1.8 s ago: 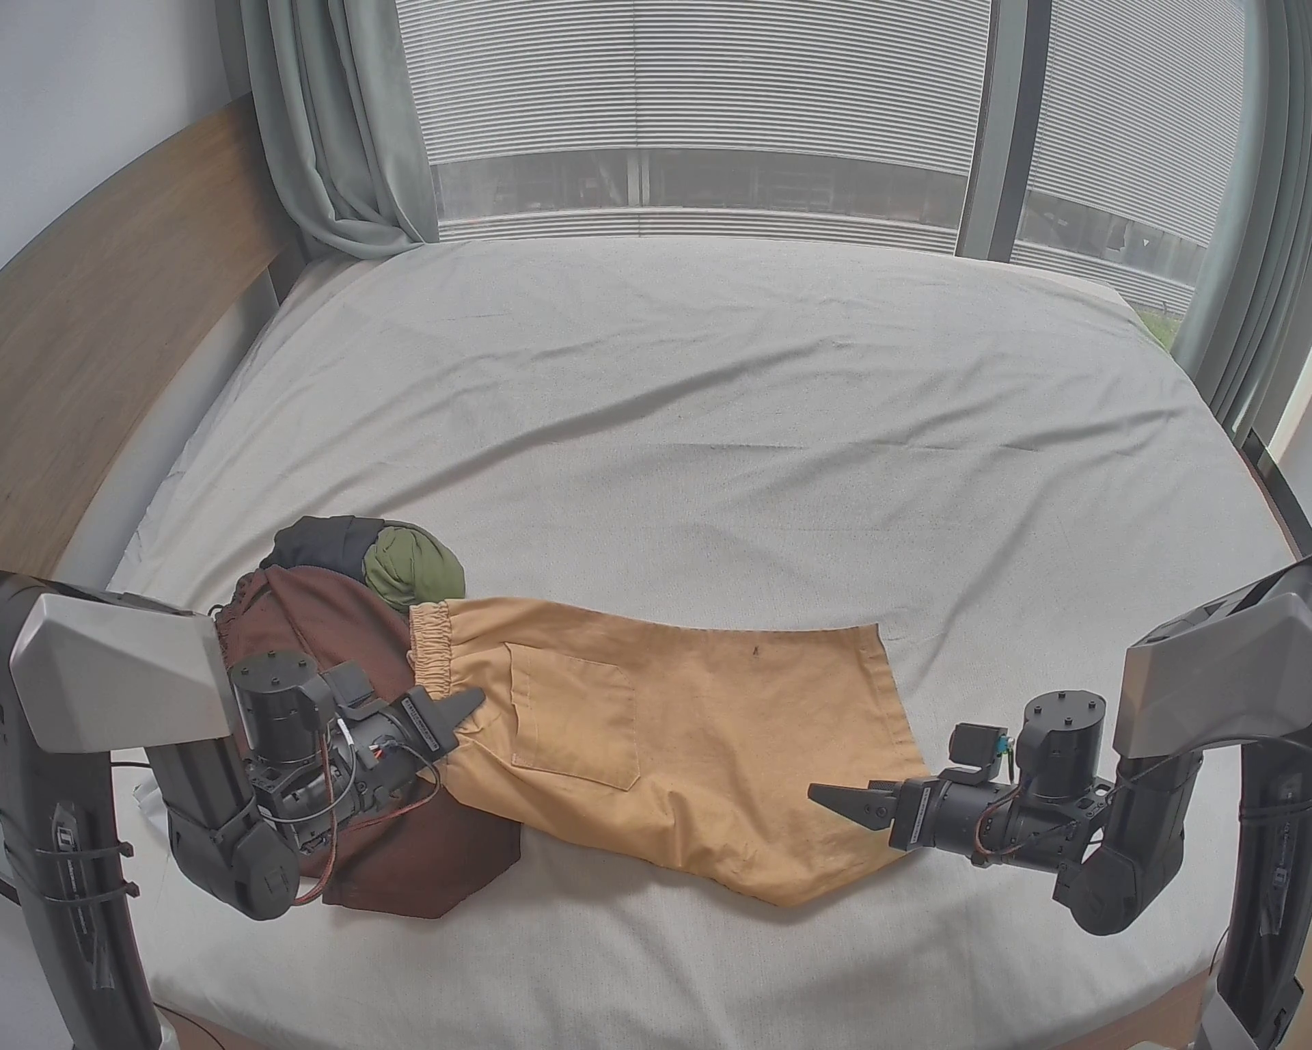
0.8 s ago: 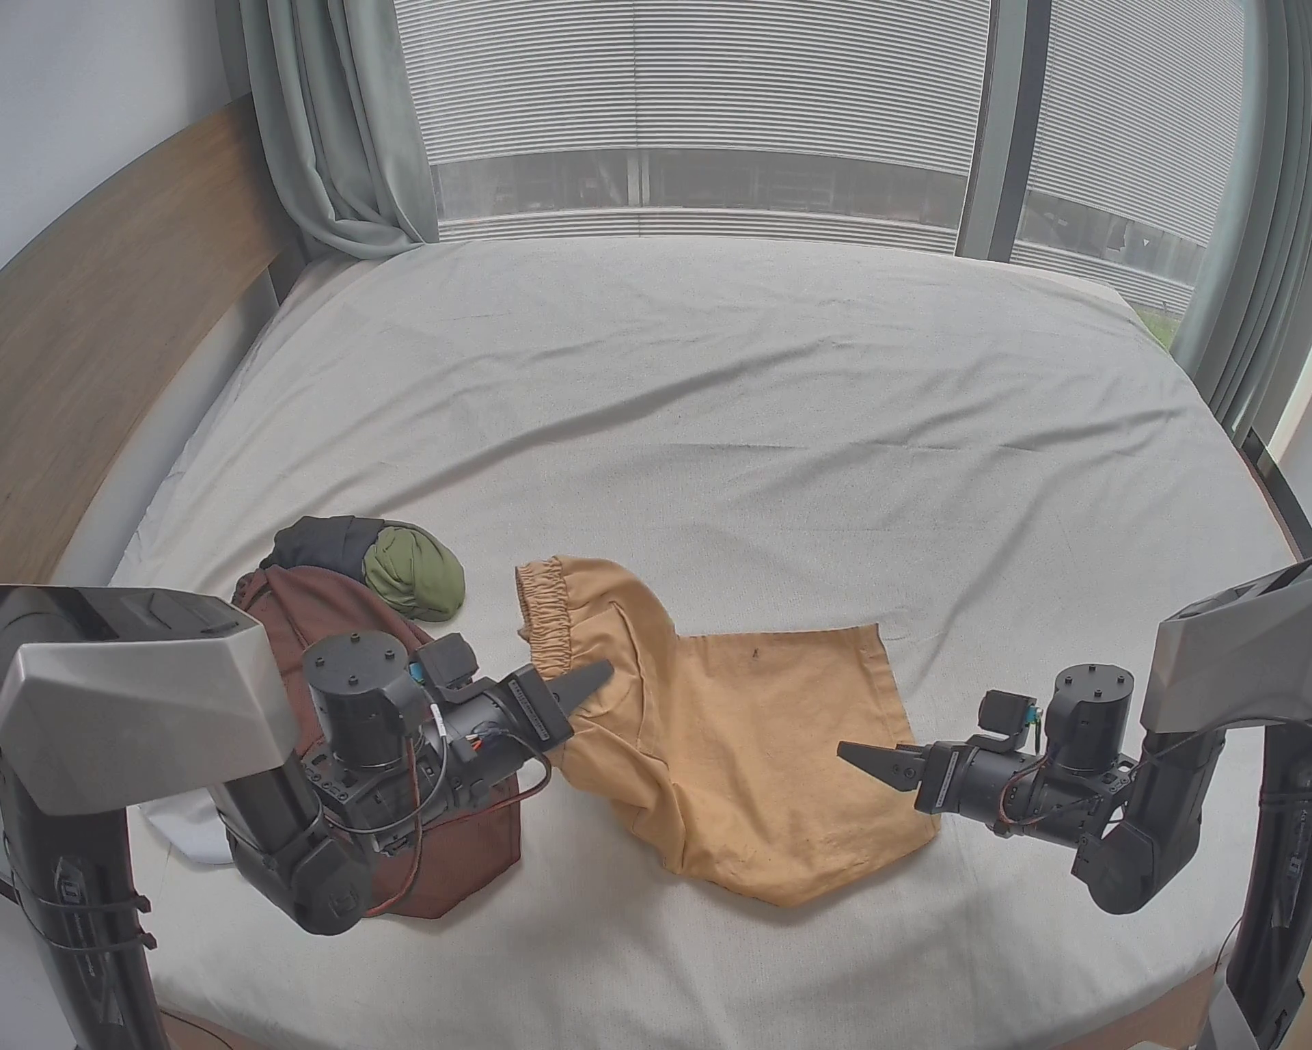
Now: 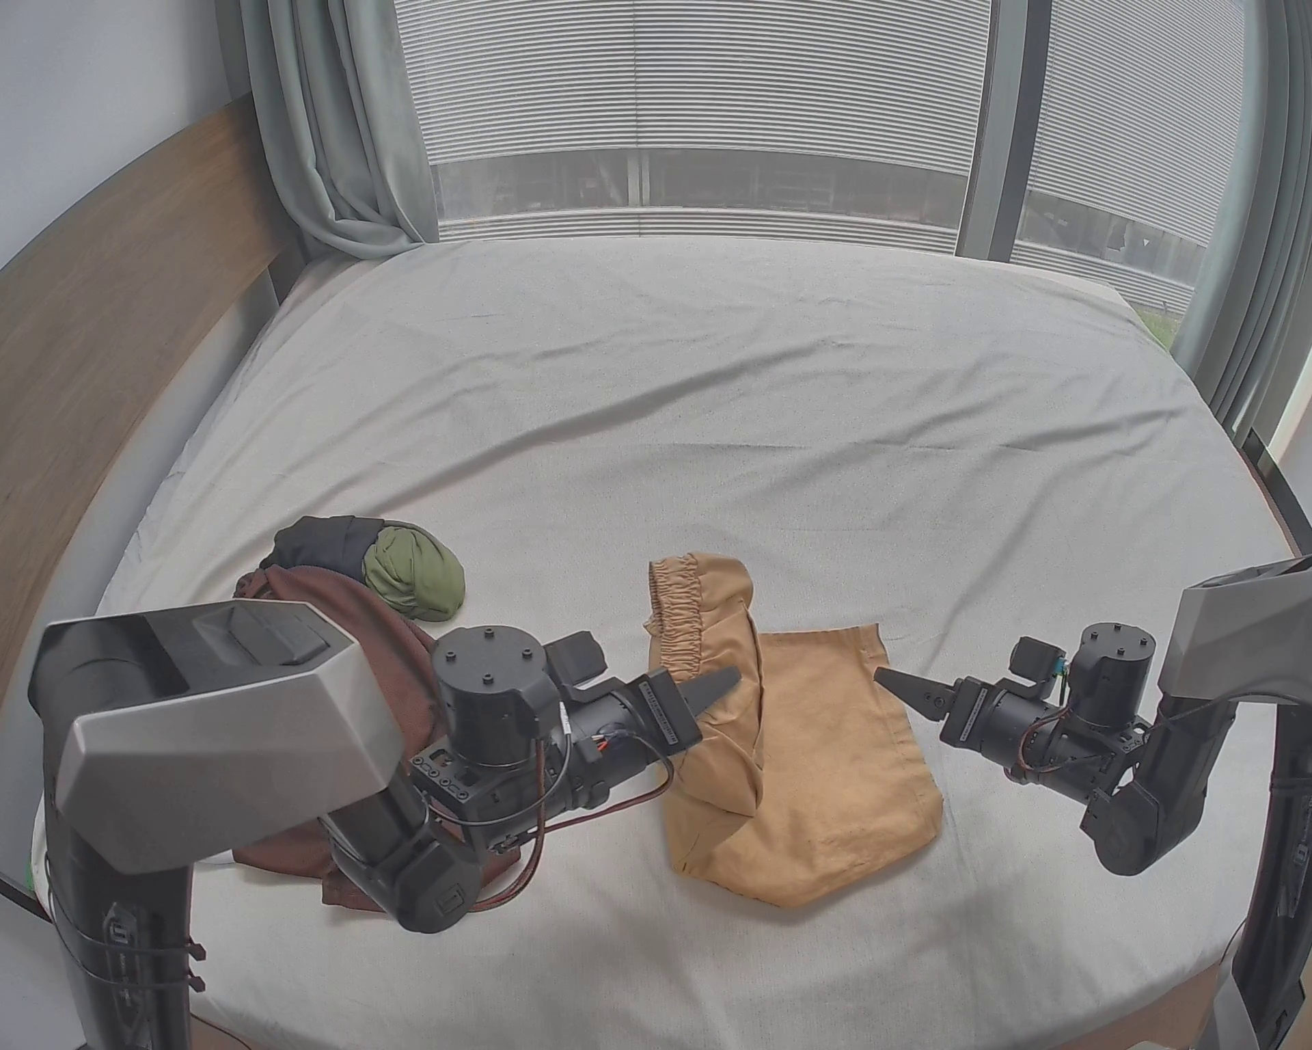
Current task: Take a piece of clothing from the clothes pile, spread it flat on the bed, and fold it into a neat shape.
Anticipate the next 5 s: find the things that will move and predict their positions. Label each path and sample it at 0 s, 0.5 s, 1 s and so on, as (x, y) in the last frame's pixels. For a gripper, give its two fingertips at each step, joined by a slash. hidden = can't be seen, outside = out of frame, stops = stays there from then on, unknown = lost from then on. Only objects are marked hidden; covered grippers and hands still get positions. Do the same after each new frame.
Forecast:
robot's left gripper: (724, 675)/(733, 670) (782, 688)/(791, 684) (799, 700)/(808, 697) (770, 707)/(837, 682) (728, 718)/(806, 692) (610, 719)/(686, 699) (469, 716)/(531, 697) (397, 713)/(471, 728) (366, 748)/(444, 786) (371, 758)/(448, 797) (378, 767)/(455, 806)
robot's right gripper: (882, 669)/(934, 684) (896, 652)/(946, 669) (896, 651)/(947, 668) (896, 652)/(946, 668) (893, 660)/(944, 676) (869, 686)/(923, 697) (851, 699)/(907, 705) (850, 711)/(909, 715) (872, 761)/(934, 757) (880, 796)/(942, 792) (847, 813)/(905, 817)

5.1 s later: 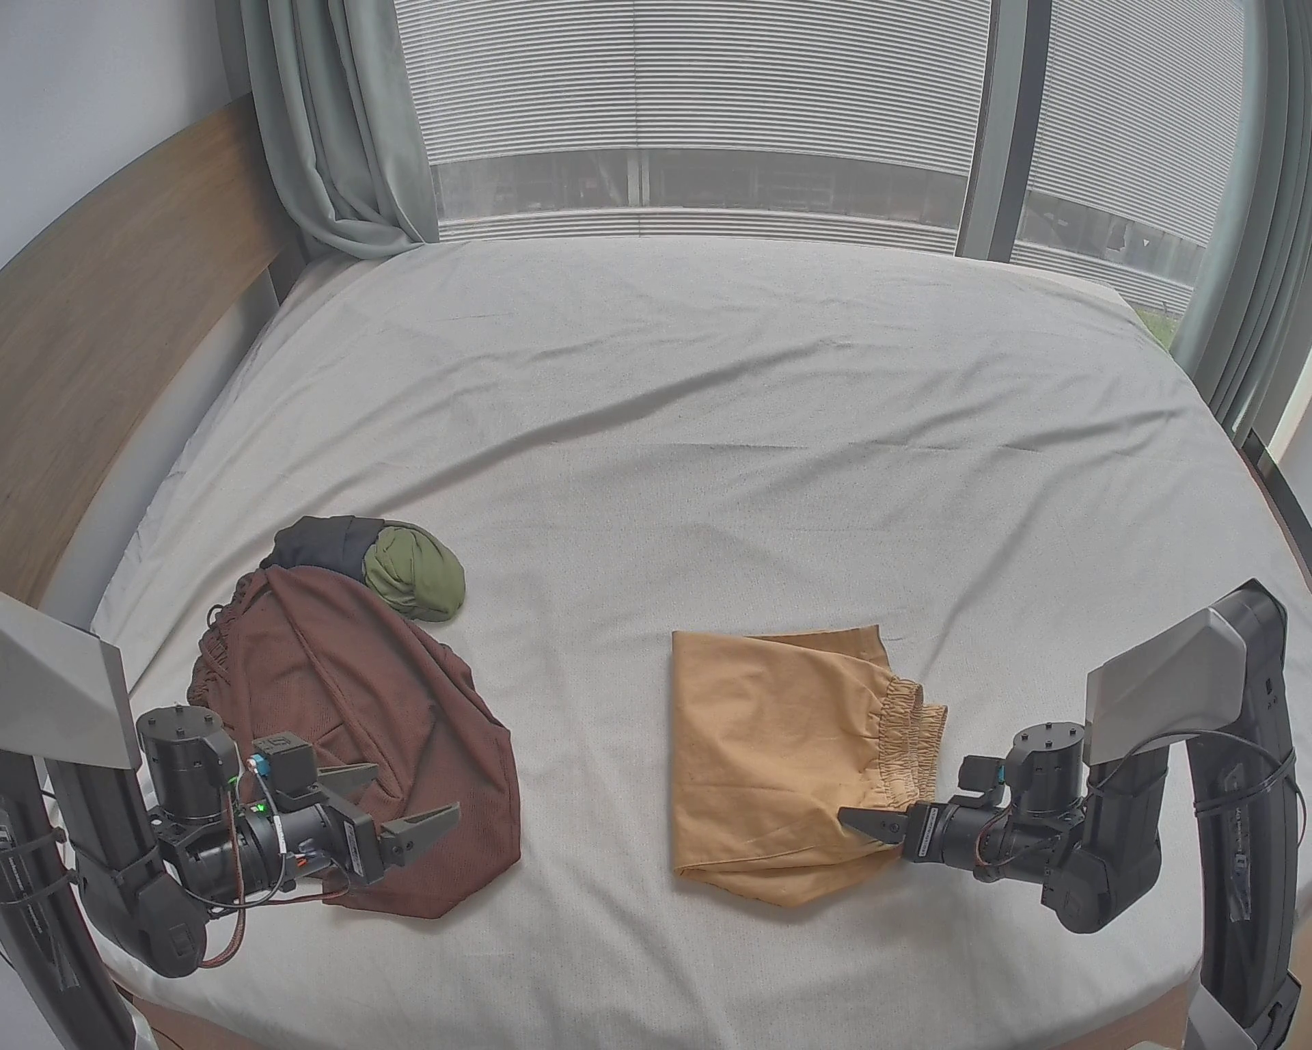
tan shorts: (797, 763) (795, 763) (792, 760) (783, 739) (771, 711) (764, 691) (754, 653) (737, 603) (717, 552) (697, 533) (693, 494)
robot's right gripper: (844, 810)/(901, 813) (853, 808)/(889, 810) (862, 809)/(872, 809) (830, 764)/(840, 764) (816, 697)/(825, 696) (801, 675)/(811, 674) (787, 614)/(796, 615) (763, 551)/(774, 553) (745, 485)/(755, 489) (718, 483)/(728, 488) (714, 443)/(725, 448)

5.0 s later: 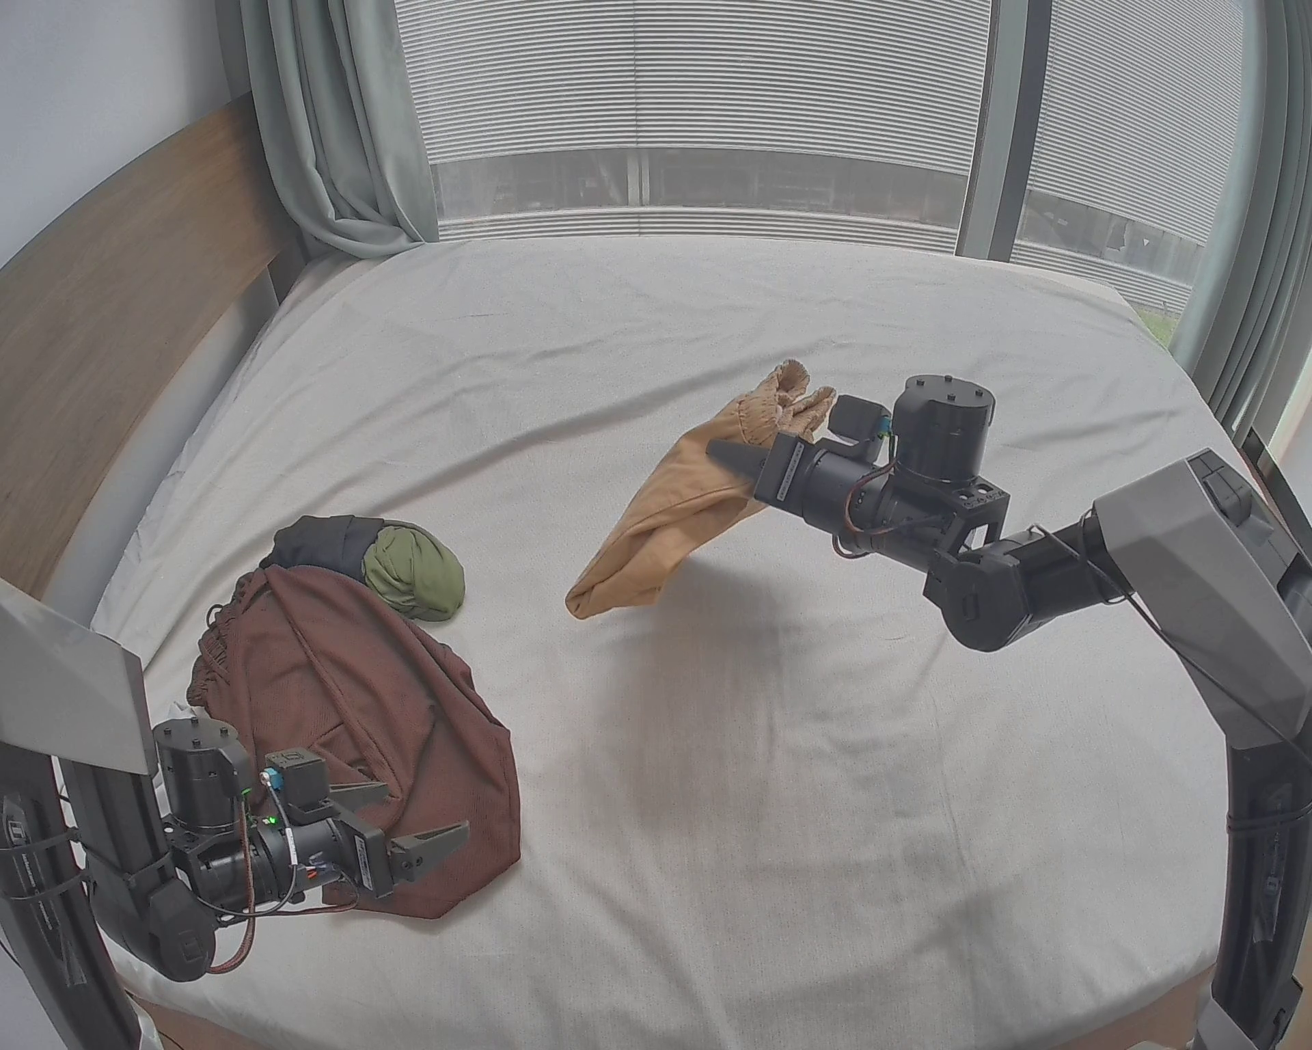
tan shorts: (693, 494) (686, 520) (698, 576) (708, 600) (713, 607) (718, 611) stops
robot's left gripper: (388, 786)/(464, 825) (389, 791)/(465, 830) (389, 793)/(465, 831) (389, 793)/(465, 831) (390, 792)/(466, 831) (390, 790)/(466, 828) (388, 789)/(464, 827) (387, 788)/(462, 826) (387, 788)/(463, 826) (378, 730)/(453, 769) (404, 659)/(476, 721)
robot's right gripper: (714, 443)/(725, 448) (696, 451)/(707, 455) (744, 563)/(754, 566) (765, 613)/(775, 616) (764, 603)/(821, 621) (809, 529)/(867, 550) (746, 547)/(808, 564) (741, 597)/(804, 609) (743, 608)/(806, 619) (779, 543)/(847, 556) (997, 570)/(1065, 571)

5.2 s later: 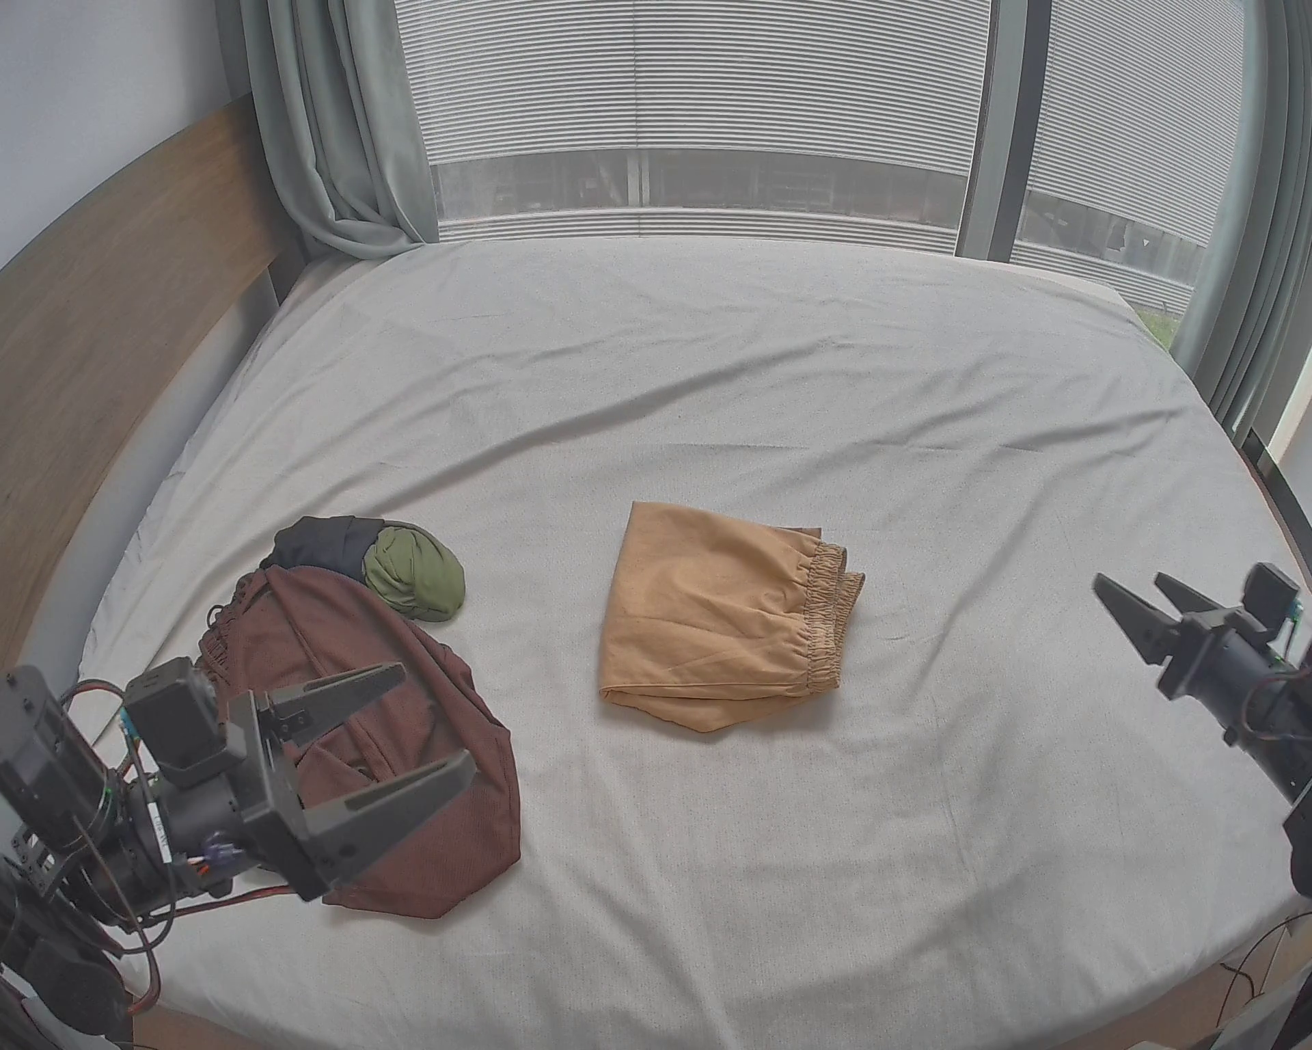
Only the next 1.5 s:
robot's left gripper: (398, 668)/(462, 759) (349, 703)/(395, 841) (248, 832)/(279, 988) (172, 914)/(235, 1036)
robot's right gripper: (1101, 575)/(1160, 574) (1207, 691)/(1250, 667) (1236, 873)/(1273, 800) (1241, 862)/(1300, 815)

